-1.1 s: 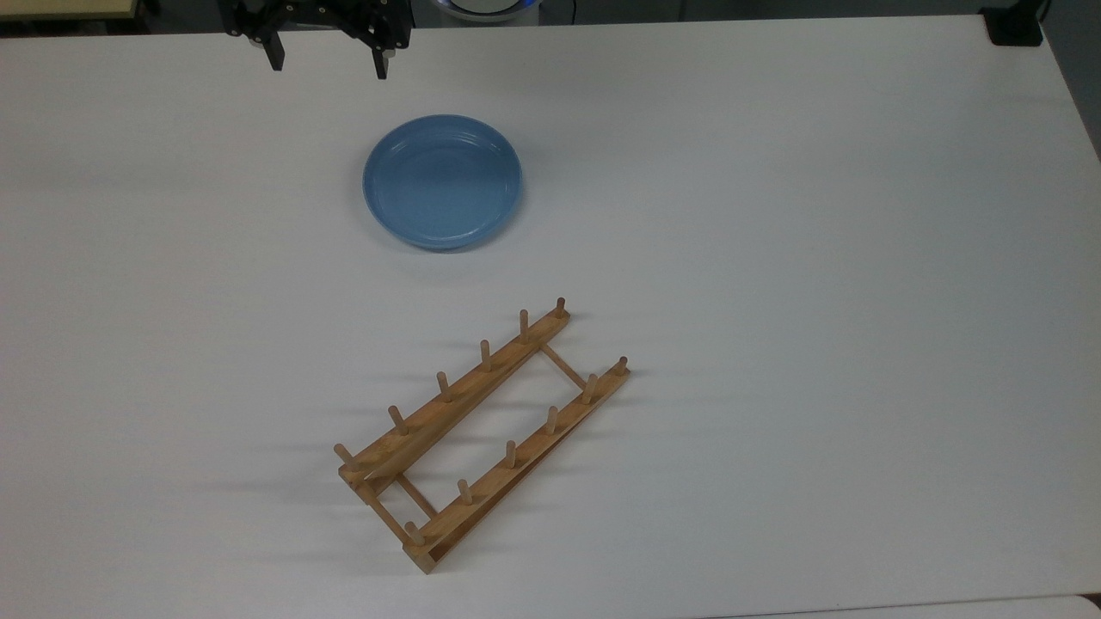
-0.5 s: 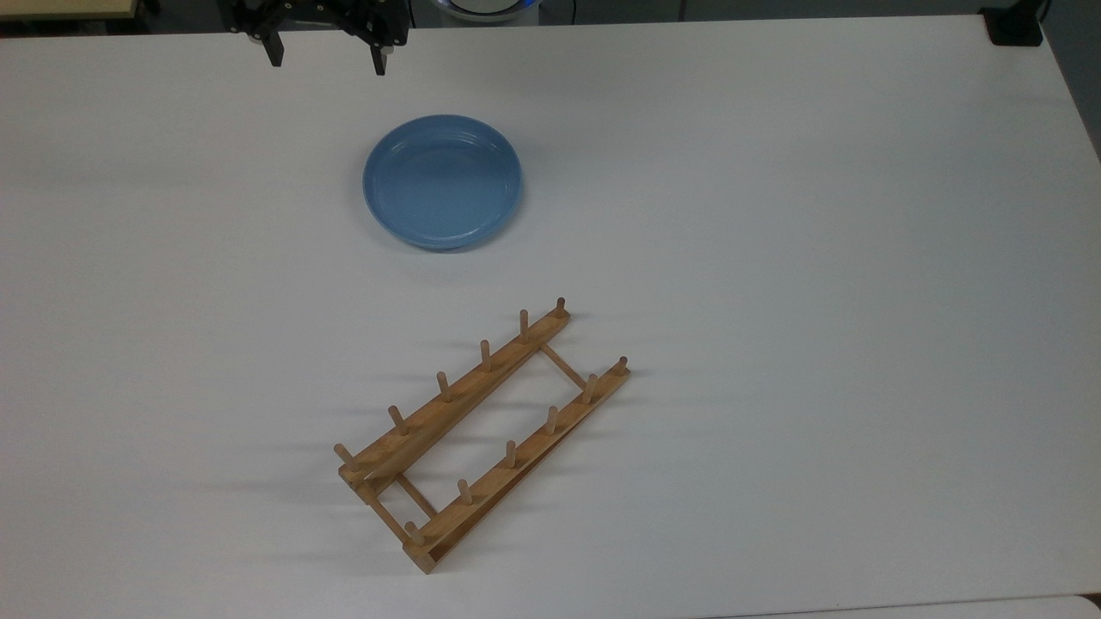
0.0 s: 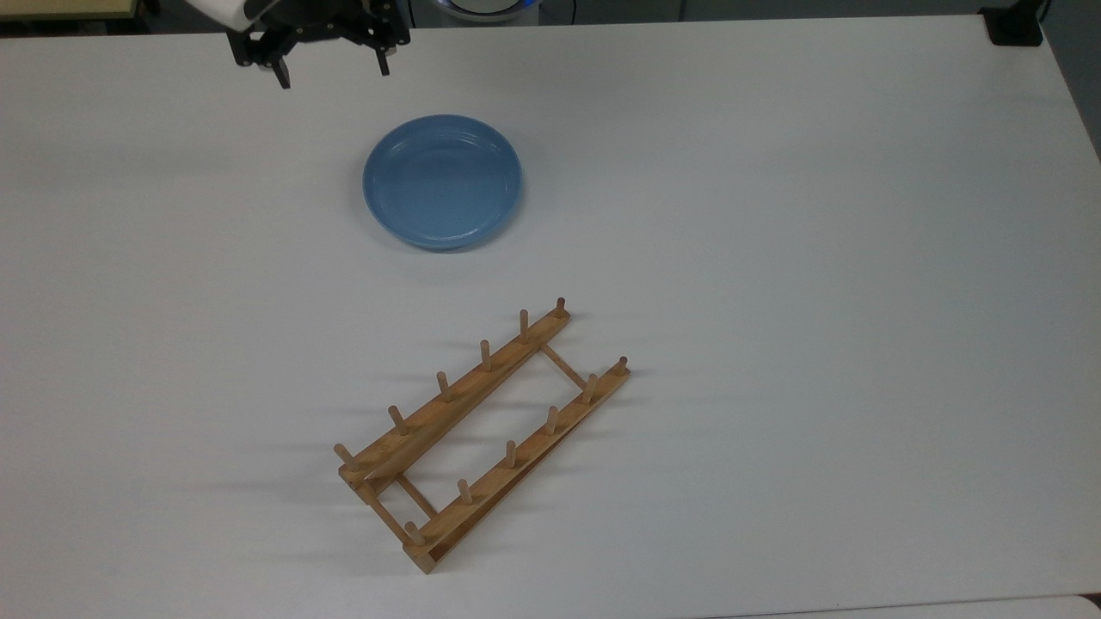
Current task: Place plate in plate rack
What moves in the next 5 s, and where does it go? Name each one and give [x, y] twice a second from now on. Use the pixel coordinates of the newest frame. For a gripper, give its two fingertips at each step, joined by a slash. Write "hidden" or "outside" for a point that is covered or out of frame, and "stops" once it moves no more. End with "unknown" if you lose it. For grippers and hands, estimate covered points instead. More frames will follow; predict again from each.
blue plate: [442, 182] [442, 182] [442, 182] [442, 184] [437, 203] [421, 191] [400, 204] [394, 292] [395, 341] [392, 357] [384, 377]
gripper: [291, 82]/[382, 70] [300, 151]/[373, 132] [329, 201]/[375, 189] [361, 215]/[391, 207] [359, 214]/[362, 213] [336, 194]/[340, 194] [289, 168]/[294, 168] [291, 247]/[296, 248] [301, 272]/[306, 274] [287, 277]/[292, 280] [286, 296]/[291, 299]

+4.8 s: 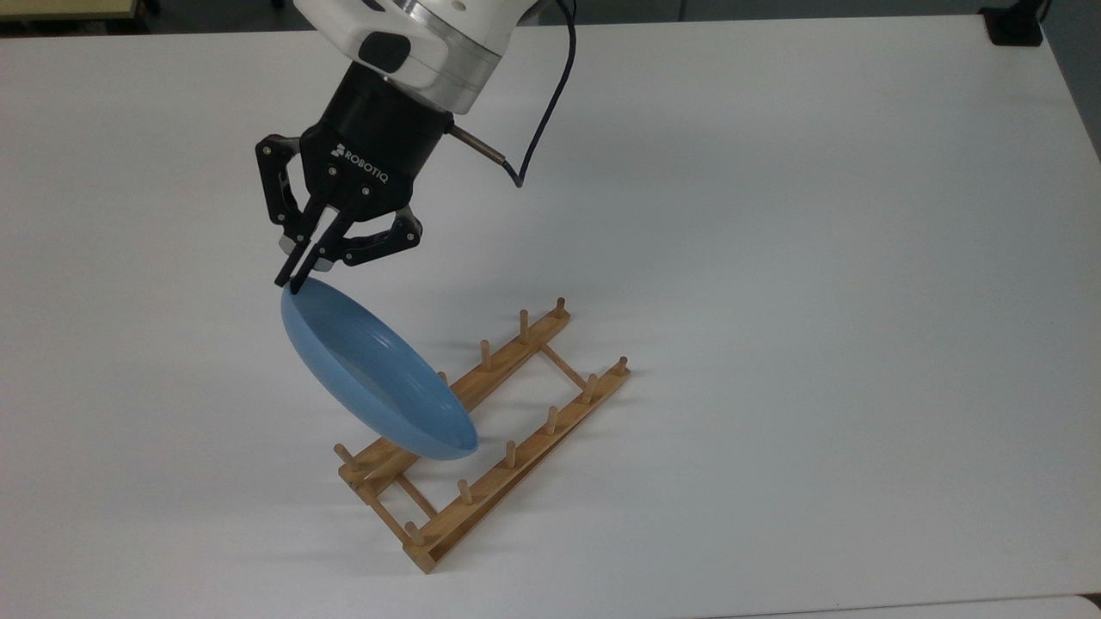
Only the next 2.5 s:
blue plate: [380, 368] [389, 388] [406, 411] [443, 424] stops
gripper: [283, 284]/[288, 286] [302, 311]/[307, 314] [308, 333]/[313, 335] [356, 348]/[362, 351] [328, 334]/[392, 367] [336, 284]/[437, 336]

